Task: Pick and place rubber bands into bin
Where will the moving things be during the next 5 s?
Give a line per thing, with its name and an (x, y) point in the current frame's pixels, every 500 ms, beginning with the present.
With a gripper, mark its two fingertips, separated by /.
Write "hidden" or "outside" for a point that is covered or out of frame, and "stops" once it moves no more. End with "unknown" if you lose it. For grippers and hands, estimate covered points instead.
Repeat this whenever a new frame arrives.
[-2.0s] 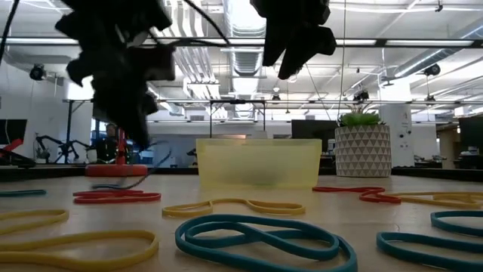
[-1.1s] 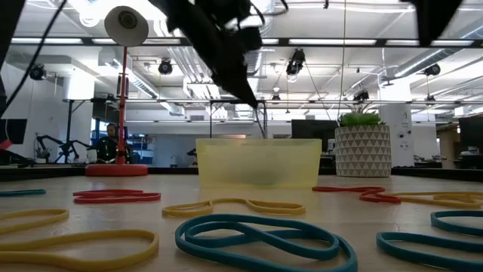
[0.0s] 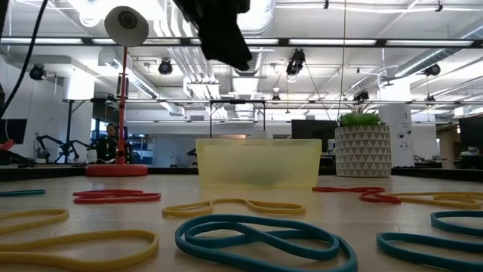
robot's left gripper: (247, 72)/(248, 63) (221, 101)/(224, 95) (231, 94)/(235, 86) stops

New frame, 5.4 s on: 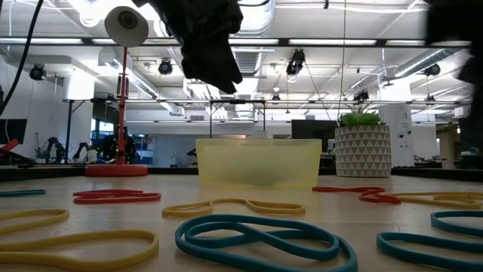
blue rubber band: (20, 193) (20, 193) (20, 193) (20, 193) (20, 193) (20, 193) (25, 193) (33, 191) hidden hidden hidden
robot's left gripper: (234, 92)/(239, 83) (213, 93)/(215, 85) (184, 90)/(184, 84) (149, 118)/(143, 115) (32, 143)/outside outside outside (27, 202)/(27, 202) (183, 99)/(183, 99) (256, 108)/(257, 108) (244, 101)/(246, 96)
robot's right gripper: (467, 132)/(467, 132) (290, 72)/(290, 72) (274, 107)/(276, 109) (359, 92)/(347, 100) (470, 109)/(433, 116) (439, 139)/(414, 137) (433, 143)/(410, 140) (441, 154)/(417, 149) (441, 155)/(419, 150) (439, 157)/(426, 153) outside

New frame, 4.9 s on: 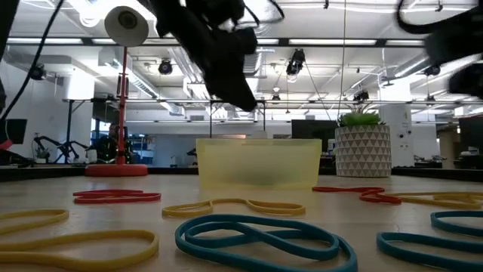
robot's left gripper: (250, 111)/(252, 108) (227, 95)/(231, 86) (212, 111)/(214, 103) (210, 110)/(211, 103) (209, 111)/(211, 103) (205, 100)/(206, 91) (134, 100)/(130, 92) outside outside outside outside
robot's right gripper: outside outside outside outside outside (326, 96)/(326, 96) (246, 106)/(255, 116) (245, 102)/(254, 111) (253, 111)/(262, 118) (253, 112)/(262, 119) (261, 122)/(271, 129)

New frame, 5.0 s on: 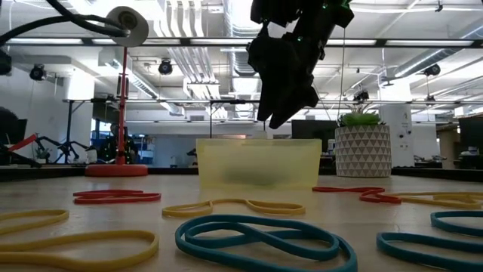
blue rubber band: hidden (10, 193) (10, 193) (10, 193) (10, 194) (13, 195) (17, 196) (17, 196) (17, 196) (17, 196) (60, 182)
robot's left gripper: outside (73, 127)/(73, 127) (67, 120)/(67, 120) (35, 147)/(10, 144) (15, 198)/outside outside (99, 117)/(99, 117) (41, 156)/(31, 155) (13, 196)/outside outside (60, 183)/(60, 183)
robot's right gripper: (261, 122)/(271, 129) (271, 115)/(280, 122) (324, 119)/(328, 117) (337, 143)/(343, 139) (333, 141)/(339, 137) (332, 141)/(338, 137) (330, 140)/(337, 136) stops

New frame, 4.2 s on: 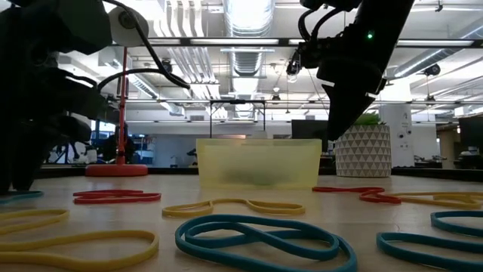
blue rubber band: (17, 196) (17, 196) (103, 168) (210, 132) hidden hidden hidden hidden hidden hidden hidden
yellow rubber band: (441, 199) (441, 199) (441, 199) (441, 199) (441, 199) (441, 199) (441, 199) (441, 199) (441, 199) (441, 199) (367, 141)
red rubber band: (361, 194) (361, 194) (361, 194) (361, 194) (361, 194) (361, 194) (361, 194) (361, 194) (361, 194) (361, 194) (351, 182)
robot's left gripper: (10, 199)/outside outside (111, 149)/(111, 149) (234, 59)/(234, 59) (250, 114)/(250, 115) (163, 103)/(152, 97) (67, 108)/(51, 97) (78, 121)/(65, 114) (85, 129)/(73, 125) (91, 127)/(79, 123) (95, 125)/(83, 120)
robot's right gripper: (330, 141)/(336, 136) (330, 140)/(335, 136) (327, 140)/(333, 136) (330, 141)/(336, 137) (356, 147)/(363, 142) (361, 160)/(364, 154) (385, 176)/(384, 173) outside/(451, 191) (448, 211)/(433, 203) (432, 214)/(429, 211) (378, 163)/(378, 163)

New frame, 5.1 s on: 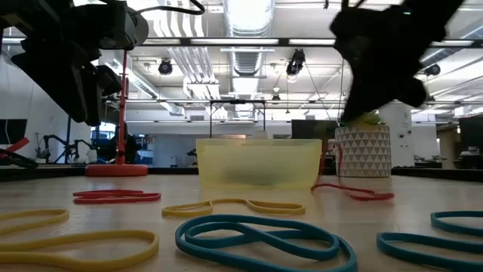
yellow rubber band: (352, 130) (283, 122) hidden hidden hidden hidden hidden hidden hidden hidden hidden
red rubber band: (349, 180) (355, 191) stops
yellow rubber band: hidden hidden hidden hidden hidden hidden (21, 150) (125, 133) (264, 110) hidden hidden
robot's left gripper: (95, 125)/(83, 120) (96, 125)/(85, 120) (83, 125)/(69, 119) outside outside outside outside (165, 87)/(165, 87) (248, 109)/(248, 109) (234, 114)/(238, 110) (201, 51)/(204, 34)
robot's right gripper: (344, 127)/(345, 127) (270, 94)/(270, 94) (265, 114)/(272, 118) (324, 116)/(317, 116) (323, 123)/(317, 119) (317, 123)/(314, 120) (317, 123)/(314, 120) (341, 123)/(339, 122) (381, 120)/(381, 121) (406, 161)/(405, 157) (362, 170)/(380, 173)

